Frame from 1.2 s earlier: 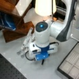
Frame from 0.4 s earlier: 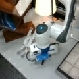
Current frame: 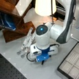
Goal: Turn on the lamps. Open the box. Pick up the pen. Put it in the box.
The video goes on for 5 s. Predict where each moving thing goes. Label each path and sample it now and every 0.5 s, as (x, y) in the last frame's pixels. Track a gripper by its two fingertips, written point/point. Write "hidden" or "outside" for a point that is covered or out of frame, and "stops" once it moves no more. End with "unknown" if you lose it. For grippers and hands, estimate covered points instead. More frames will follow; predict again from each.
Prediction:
black pen: (44, 59) (44, 59) (45, 59) (45, 59) (46, 58) (48, 56) (49, 52) (53, 50) (60, 50) (66, 51) (72, 54)
gripper: (40, 59)/(50, 57) (41, 59)/(48, 57) (44, 58)/(45, 58) (44, 58)/(45, 58) (45, 56)/(46, 56) (47, 54)/(49, 54) (49, 50)/(51, 50) (52, 47)/(54, 48) (60, 47)/(62, 48) (66, 48)/(68, 49) (73, 52)/(75, 53)

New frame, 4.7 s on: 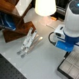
black pen: (68, 52) (74, 56) (77, 60) (78, 62) (78, 64) (78, 69) (78, 70) stops
gripper: (68, 49)/(70, 50) (75, 53)/(77, 54) (78, 57)/outside outside outside (78, 60)/outside (75, 58)/outside (75, 54)/outside (69, 48)/outside (65, 45)/(77, 52) (57, 43)/(69, 49)

